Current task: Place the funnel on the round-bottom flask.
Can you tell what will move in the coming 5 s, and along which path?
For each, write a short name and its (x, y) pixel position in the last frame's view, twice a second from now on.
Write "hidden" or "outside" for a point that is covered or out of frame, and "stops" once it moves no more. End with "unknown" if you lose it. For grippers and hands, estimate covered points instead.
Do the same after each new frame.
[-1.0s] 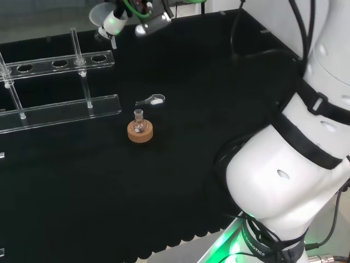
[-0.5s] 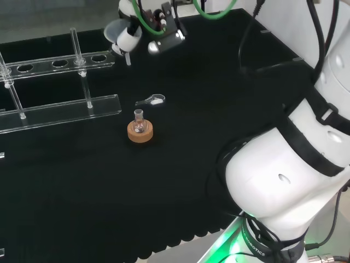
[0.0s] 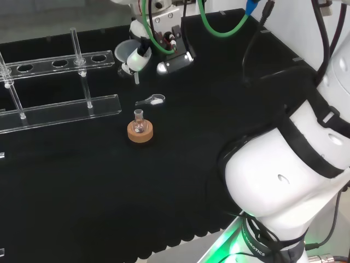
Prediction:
translucent plastic funnel: (130, 58) (131, 68) (132, 79) (133, 83) (134, 87) (135, 89) (136, 91) (137, 95) (135, 100) stops
robot's hand: (125, 61) (126, 74) (126, 83) (127, 88) (127, 90) (128, 94) (128, 92) (131, 97) (128, 103) stops

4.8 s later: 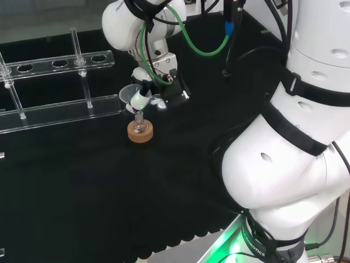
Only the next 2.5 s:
robot's hand: (127, 103) (127, 104) (127, 106) (134, 107) (120, 98) (118, 91)

